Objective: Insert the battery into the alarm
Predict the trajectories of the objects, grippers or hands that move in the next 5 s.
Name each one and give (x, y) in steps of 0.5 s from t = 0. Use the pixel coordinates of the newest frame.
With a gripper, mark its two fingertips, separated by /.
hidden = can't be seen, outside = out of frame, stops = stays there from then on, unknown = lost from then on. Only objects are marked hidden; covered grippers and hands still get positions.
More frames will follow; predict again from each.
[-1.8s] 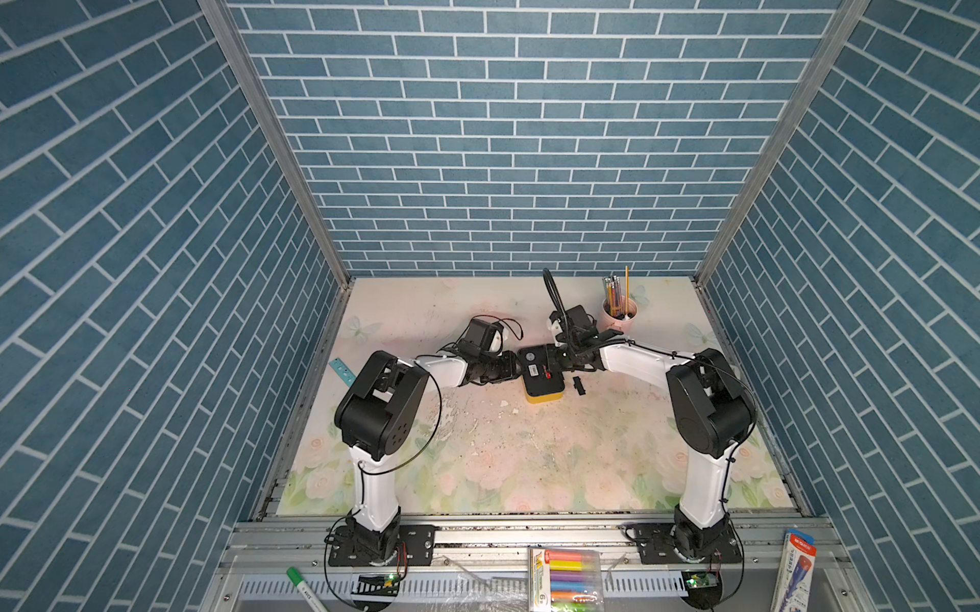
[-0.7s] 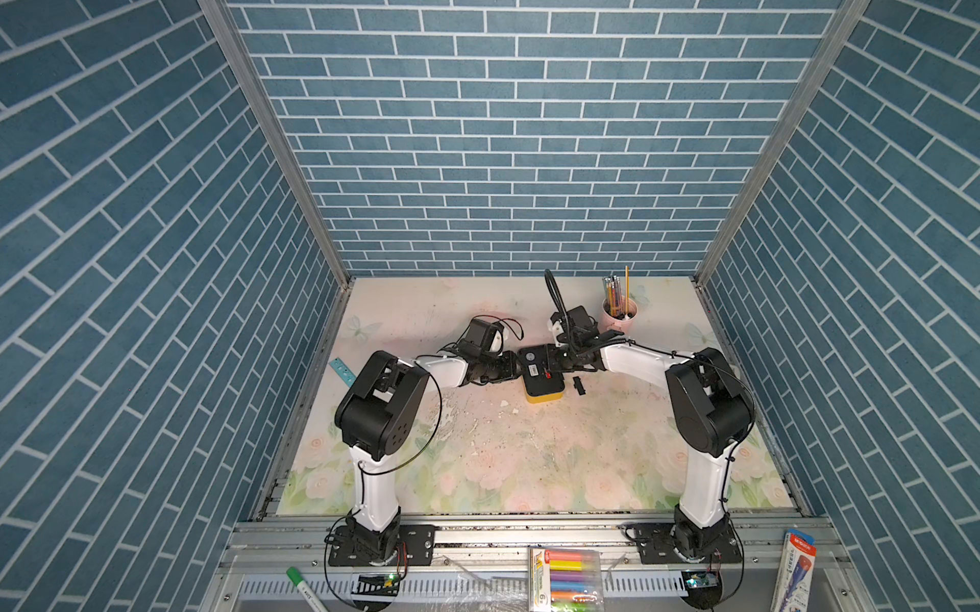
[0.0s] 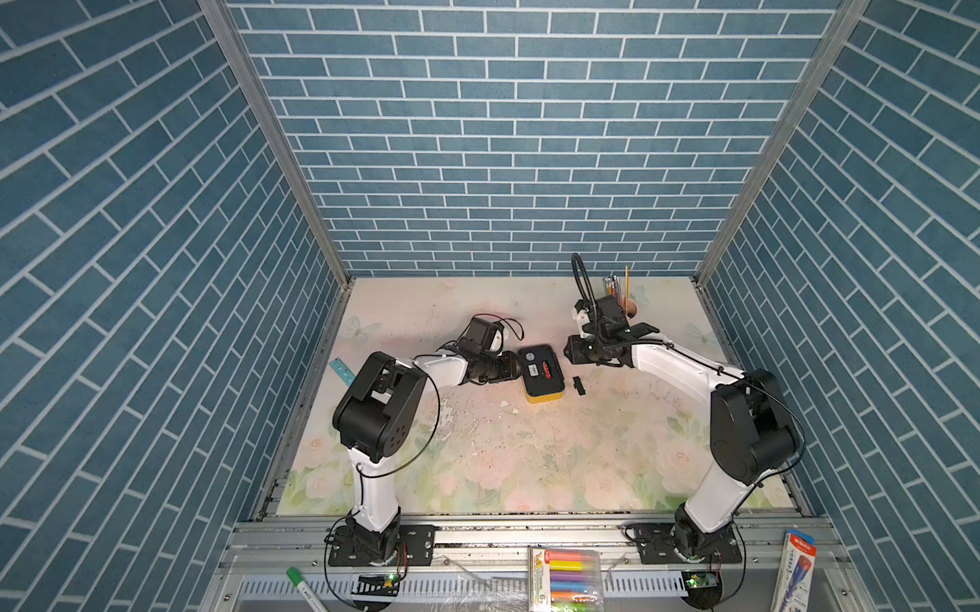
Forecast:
robot's right gripper: (565, 353)/(576, 352) (575, 384)/(585, 383) (574, 385)/(579, 384) (574, 385)/(576, 385) (571, 387)/(575, 388) (575, 386)/(583, 387) (580, 384)/(589, 385) (578, 382)/(582, 382) (578, 381)/(579, 381) (578, 382)/(578, 382) (583, 375)/(584, 375)

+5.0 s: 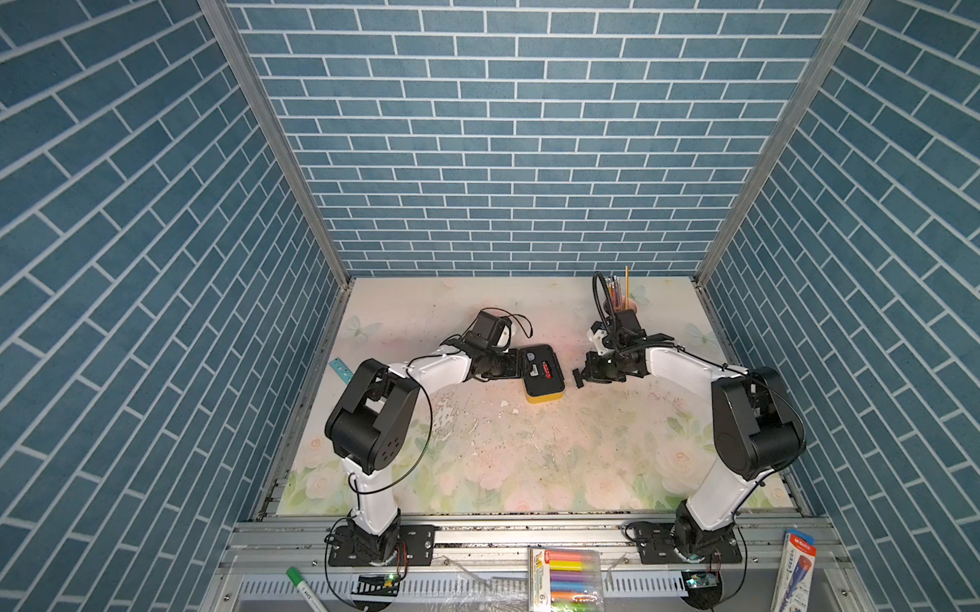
black battery cover: (577, 378) (580, 372) (568, 365) (560, 362) (555, 364) stops
robot's right gripper: (583, 375)/(584, 375) (585, 370)/(585, 370) (576, 361)/(576, 361) (563, 361)/(563, 361) (557, 363)/(557, 363) stops

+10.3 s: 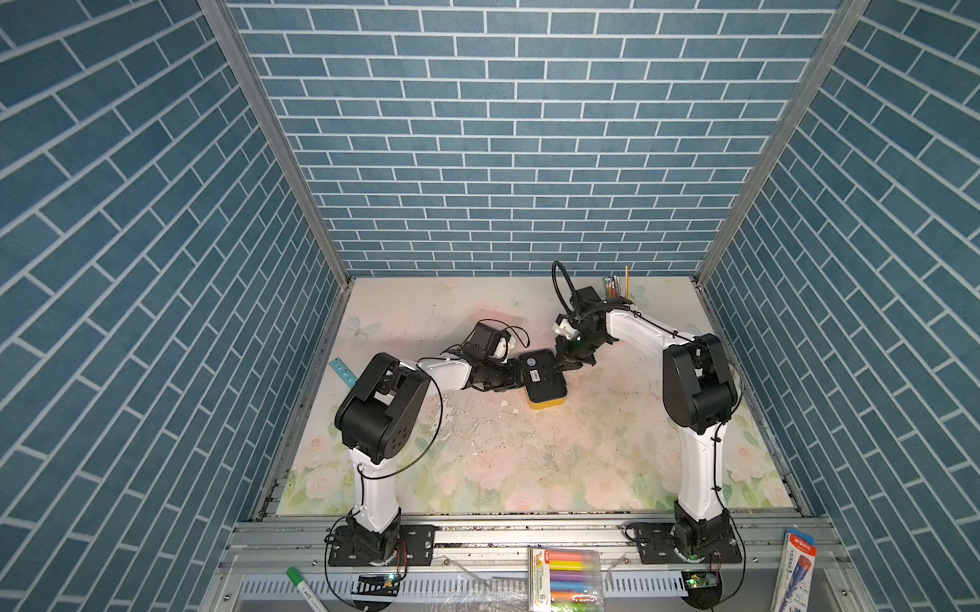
yellow alarm clock: (542, 378) (542, 378) (542, 378) (542, 378) (542, 378) (542, 378) (542, 377) (542, 376) (539, 375) (533, 375) (519, 362)
black battery cover: (548, 375) (548, 375) (548, 375) (548, 375) (548, 375) (548, 375) (549, 374) (550, 372) (548, 372) (542, 372) (526, 358)
robot's left gripper: (519, 383)/(530, 381) (520, 383)/(530, 381) (520, 383)/(531, 381) (520, 383)/(531, 381) (520, 383)/(531, 381) (520, 382)/(531, 380) (515, 378)/(531, 374) (512, 370)/(530, 360) (525, 367)/(533, 360) (518, 366)/(526, 358) (497, 353)/(507, 343)
robot's right gripper: (554, 370)/(554, 370) (555, 370)/(555, 370) (554, 370)/(554, 370) (557, 367)/(560, 368) (551, 367)/(563, 368) (550, 372)/(561, 373) (557, 375)/(562, 376) (559, 375)/(561, 375) (557, 376)/(559, 376) (557, 365)/(571, 364) (532, 405)/(550, 372)

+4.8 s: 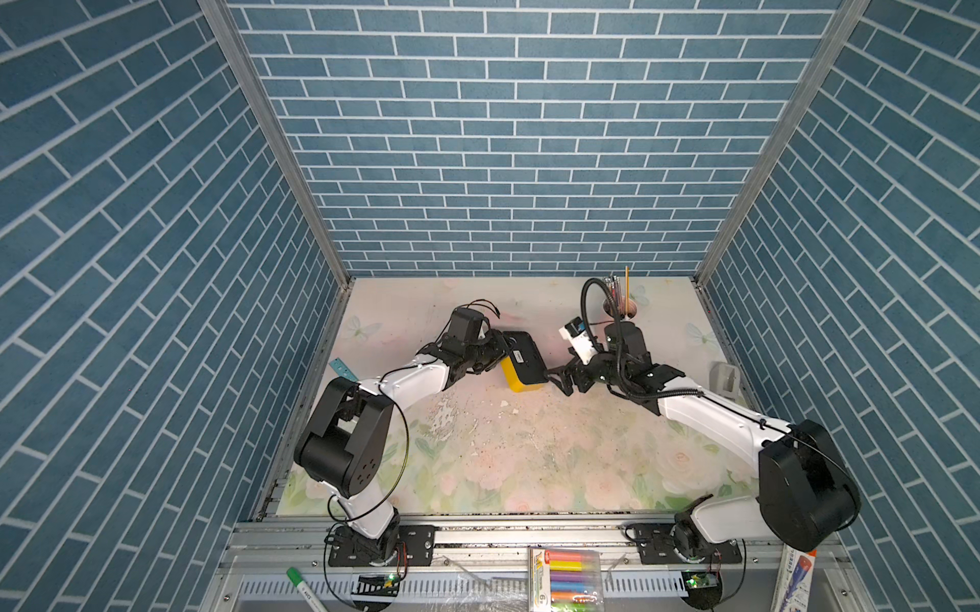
yellow alarm clock: (522, 361) (513, 364) (507, 365) (503, 361) (510, 351) (514, 363) (526, 362) (533, 364) stops
robot's left gripper: (504, 352)/(514, 344) (490, 361)/(500, 351) (488, 359)/(498, 348) (477, 363)/(492, 346) (440, 350)/(472, 331) (434, 360)/(469, 348) (433, 364)/(467, 353) (422, 369)/(458, 359) (392, 374)/(432, 369) (367, 386)/(407, 381) (380, 369)/(417, 367)
robot's right gripper: (545, 373)/(568, 352) (523, 395)/(539, 364) (512, 391)/(525, 365) (509, 385)/(518, 370) (519, 359)/(528, 350) (526, 358)/(532, 361) (537, 350)/(547, 357) (547, 358)/(566, 369) (573, 351)/(603, 351) (664, 375)/(703, 384) (648, 371)/(685, 375)

